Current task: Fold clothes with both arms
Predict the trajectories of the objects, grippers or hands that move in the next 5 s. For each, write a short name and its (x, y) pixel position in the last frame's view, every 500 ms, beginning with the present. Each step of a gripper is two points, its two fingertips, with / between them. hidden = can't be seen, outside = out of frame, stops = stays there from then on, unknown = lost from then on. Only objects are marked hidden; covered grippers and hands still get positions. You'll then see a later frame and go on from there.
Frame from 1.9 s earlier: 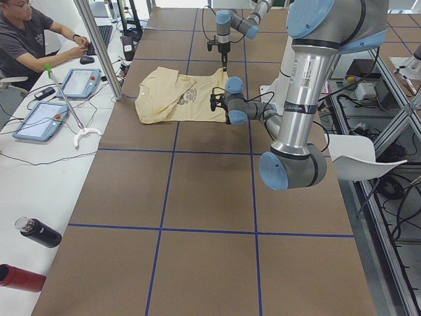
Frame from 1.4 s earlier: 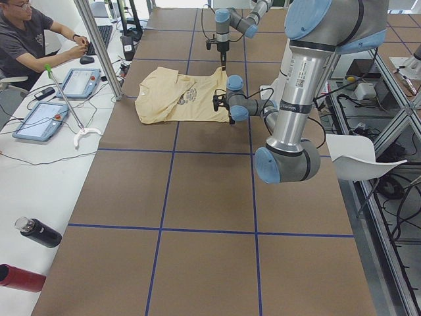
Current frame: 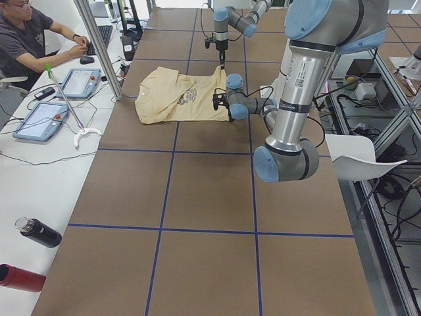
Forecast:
pale yellow printed shirt: (181, 97) (181, 97) (180, 97) (180, 97) (180, 97) (180, 97) (186, 95) (190, 94) (191, 95) (192, 96) (188, 96)
robot's left gripper: (230, 121)/(230, 113) (230, 122)/(229, 114) (229, 122)/(228, 115) (228, 120)/(228, 115) (227, 120)/(226, 117) (224, 116)/(224, 116) (229, 106)/(229, 106) (245, 103)/(245, 102) (251, 100)/(251, 100) (230, 95)/(230, 95) (195, 90)/(195, 90)
robot's right gripper: (223, 69)/(223, 69) (223, 69)/(223, 69) (223, 69)/(223, 69) (223, 69)/(223, 69) (223, 69)/(223, 69) (223, 69)/(223, 69) (226, 67)/(226, 67) (243, 66)/(243, 66) (243, 68)/(243, 68) (220, 63)/(220, 63) (196, 58)/(196, 58)

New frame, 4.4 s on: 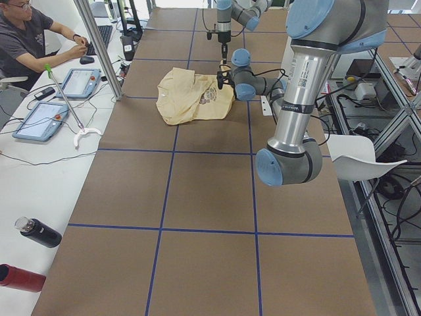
pale yellow printed shirt: (193, 95) (189, 96) (185, 96) (180, 97) stops
robot's left gripper: (234, 96)/(234, 96) (200, 91)/(200, 90) (177, 92)/(177, 91) (167, 105)/(167, 105) (164, 106)/(164, 106) (162, 111)/(162, 111) (162, 116)/(162, 116) (162, 117)/(162, 116) (162, 112)/(162, 112) (162, 110)/(163, 99) (165, 101)/(166, 87)
robot's right gripper: (224, 64)/(224, 64) (198, 59)/(198, 59) (182, 56)/(182, 56) (168, 66)/(168, 66) (168, 70)/(168, 70) (169, 72)/(170, 72) (170, 73)/(170, 73) (170, 73)/(170, 72) (169, 73)/(169, 72) (169, 73)/(171, 69) (185, 71)/(187, 66)

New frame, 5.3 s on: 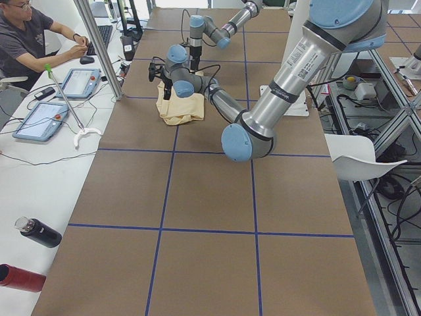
pale yellow printed shirt: (181, 97) (181, 97) (181, 97) (181, 97) (182, 97) (186, 98) (200, 98) (210, 98) (213, 98) stops
robot's left gripper: (165, 99)/(166, 84) (165, 99)/(166, 84) (165, 101)/(166, 86) (165, 102)/(166, 88) (165, 103)/(166, 88) (165, 103)/(166, 88) (164, 104)/(165, 89) (163, 106)/(165, 92) (165, 110)/(167, 95) (189, 113)/(189, 98) (202, 119)/(200, 105)
robot's right gripper: (193, 75)/(195, 70) (197, 77)/(200, 72) (198, 78)/(201, 73) (200, 78)/(201, 76) (203, 77)/(203, 77) (213, 80)/(213, 80) (234, 86)/(234, 86) (249, 92)/(249, 92) (232, 90)/(235, 86) (203, 74)/(207, 69) (197, 72)/(201, 67)

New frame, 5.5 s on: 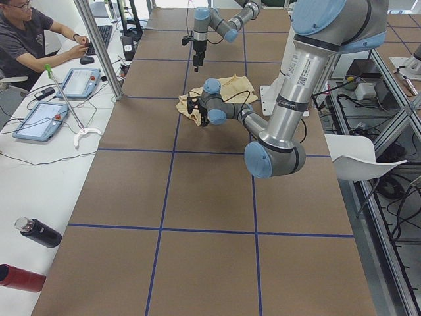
pale yellow printed shirt: (216, 98) (216, 98) (216, 98) (216, 97) (215, 98) (213, 98) (207, 100) (199, 103) stops
robot's left gripper: (202, 125)/(201, 113) (202, 126)/(200, 116) (201, 125)/(201, 118) (200, 120)/(200, 120) (196, 117)/(196, 117) (187, 112)/(187, 112) (174, 109)/(174, 109) (163, 110)/(163, 110) (157, 116)/(157, 113) (155, 122)/(154, 108) (158, 123)/(159, 107)
robot's right gripper: (197, 72)/(201, 67) (197, 72)/(201, 67) (196, 72)/(200, 67) (195, 72)/(199, 66) (195, 72)/(199, 66) (196, 72)/(200, 66) (196, 73)/(201, 67) (197, 74)/(201, 68) (199, 77)/(202, 71) (201, 79)/(204, 73) (214, 90)/(214, 81)

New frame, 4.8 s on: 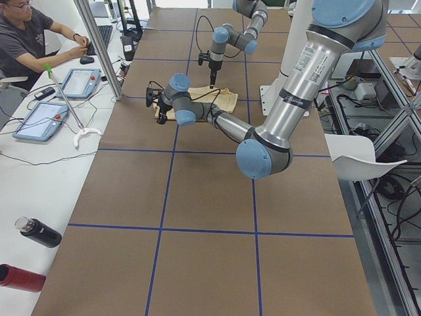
robot's right gripper: (209, 87)/(211, 79) (219, 93)/(218, 83) (221, 93)/(219, 83) (222, 94)/(219, 83) (223, 94)/(220, 84) (224, 94)/(221, 84) (222, 92)/(219, 82) (219, 89)/(217, 79) (218, 88)/(216, 78) (214, 87)/(213, 77) (206, 91)/(205, 81)

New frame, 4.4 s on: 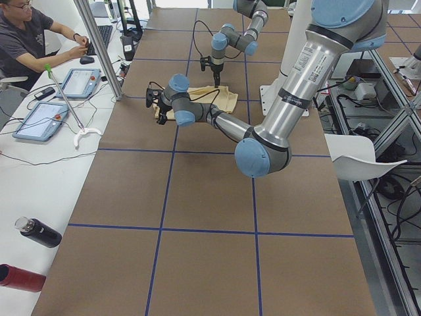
robot's right gripper: (215, 87)/(213, 77) (208, 90)/(206, 80) (202, 95)/(200, 85) (199, 92)/(198, 82) (198, 89)/(197, 79) (199, 83)/(198, 73) (191, 84)/(190, 74) (183, 92)/(181, 82) (183, 92)/(181, 82) (182, 90)/(181, 80) (180, 84)/(179, 74)

